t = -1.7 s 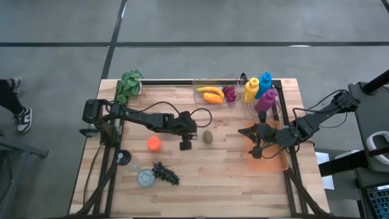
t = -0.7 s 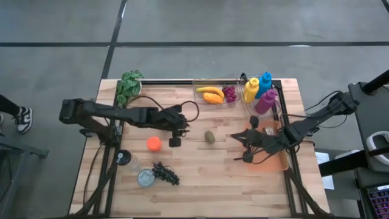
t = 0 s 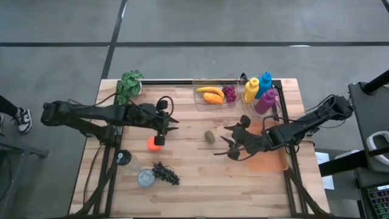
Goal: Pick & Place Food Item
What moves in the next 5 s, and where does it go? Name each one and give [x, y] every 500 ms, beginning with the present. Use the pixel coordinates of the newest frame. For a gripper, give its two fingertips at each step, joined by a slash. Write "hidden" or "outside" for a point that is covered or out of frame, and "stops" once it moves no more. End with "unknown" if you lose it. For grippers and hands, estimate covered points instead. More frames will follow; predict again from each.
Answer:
robot's right gripper: [221, 136]/[224, 128] [216, 136]/[222, 126] [210, 134]/[218, 125] [205, 140]/[213, 131] [205, 140]/[212, 132] [206, 141]/[212, 133] [206, 140]/[210, 134] [204, 126]/[208, 119] [206, 98]/[211, 92] [202, 98]/[206, 92] [202, 99]/[206, 91]

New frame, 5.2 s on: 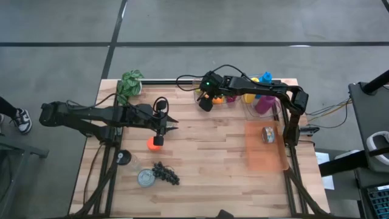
robot's left gripper: [178, 122]/[178, 128] [178, 123]/[177, 128] [176, 121]/[176, 126] [168, 120]/[169, 125] [167, 120]/[167, 125] [168, 122]/[168, 126] [167, 121]/[168, 125] [166, 122]/[167, 126] [167, 122]/[168, 126] [174, 123]/[175, 127] [179, 127]/[180, 131]
robot's right gripper: [202, 99]/[206, 90] [201, 98]/[207, 89] [203, 106]/[207, 95] [209, 121]/[213, 111] [207, 136]/[211, 125] [207, 142]/[210, 132] stops

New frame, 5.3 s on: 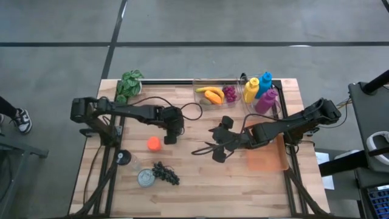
silver can with blue label: [174, 130] [174, 130] [175, 130] [178, 131] [182, 132] [188, 132] [195, 133] stops
robot's left gripper: [179, 126]/[179, 130] [167, 118]/[168, 123] [165, 124]/[166, 128] [169, 128]/[169, 132] [174, 132]/[174, 136] [180, 133]/[180, 137] [187, 136]/[186, 140] [189, 137]/[189, 142] [195, 142]/[194, 146] [193, 142]/[192, 147] [187, 133]/[187, 137]

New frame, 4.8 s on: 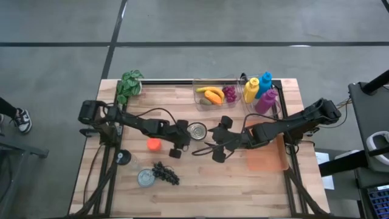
robot's left gripper: [190, 140]/[188, 144] [189, 130]/[189, 134] [193, 132]/[193, 136] [194, 136]/[193, 141] [186, 130]/[185, 134] [177, 124]/[177, 129] stops
robot's right gripper: [205, 143]/[208, 131] [205, 142]/[208, 132] [205, 143]/[208, 131] [205, 142]/[208, 132] [207, 141]/[209, 133] [211, 132]/[213, 128] [212, 129]/[213, 128] stops

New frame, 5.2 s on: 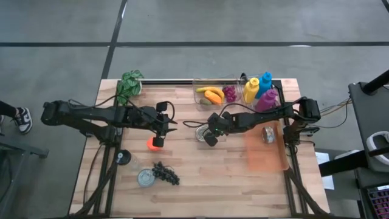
silver can with blue label: [203, 134] [203, 134] [203, 134] [204, 134] [204, 134] [204, 134] [204, 134] [206, 134] [208, 134] [213, 134] [212, 133]

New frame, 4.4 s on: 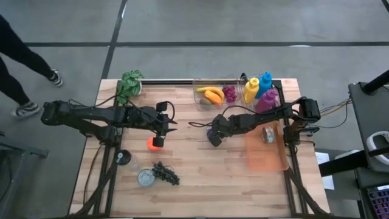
robot's right gripper: [217, 131]/[217, 131] [217, 131]/[217, 131] [218, 130]/[218, 130] [219, 126]/[219, 126] [216, 127]/[216, 127] [214, 127]/[214, 127] [213, 128]/[214, 126] [213, 132]/[216, 125] [211, 133]/[214, 124] [209, 133]/[214, 123] [210, 135]/[216, 128]

